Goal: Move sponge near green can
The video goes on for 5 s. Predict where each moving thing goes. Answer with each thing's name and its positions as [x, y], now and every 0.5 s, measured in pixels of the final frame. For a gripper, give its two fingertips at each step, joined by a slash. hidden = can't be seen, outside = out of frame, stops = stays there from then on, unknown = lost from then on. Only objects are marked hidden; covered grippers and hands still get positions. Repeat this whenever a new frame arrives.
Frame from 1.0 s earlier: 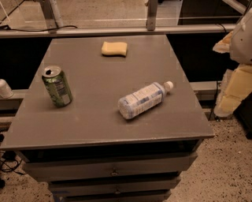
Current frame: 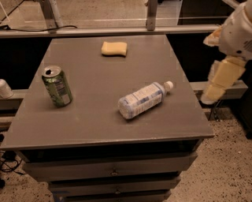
robot gripper: [205, 101]/[205, 41] [187, 87]/[192, 34] [169, 72]/[179, 26] [151, 62]/[165, 22] [135, 61]/[150, 26] [122, 60]/[138, 30] [115, 60]/[131, 32] [117, 58]/[131, 33] [119, 52]/[125, 39] [120, 47]/[121, 42] [118, 47]/[120, 42]

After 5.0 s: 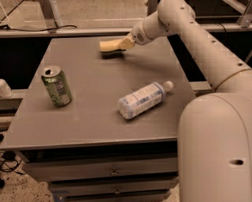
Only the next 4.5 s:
yellow sponge: [112, 46] [105, 57] [97, 71] [90, 77] [86, 82] [86, 85] [87, 88] stops
robot gripper: [118, 47]/[120, 42] [113, 57]/[113, 52] [106, 70]/[106, 64] [100, 75]/[100, 69] [96, 80]/[96, 73] [96, 83]/[96, 69] [97, 94]/[98, 60] [111, 84]/[114, 46] [125, 73]/[130, 32] [137, 56]/[148, 14]

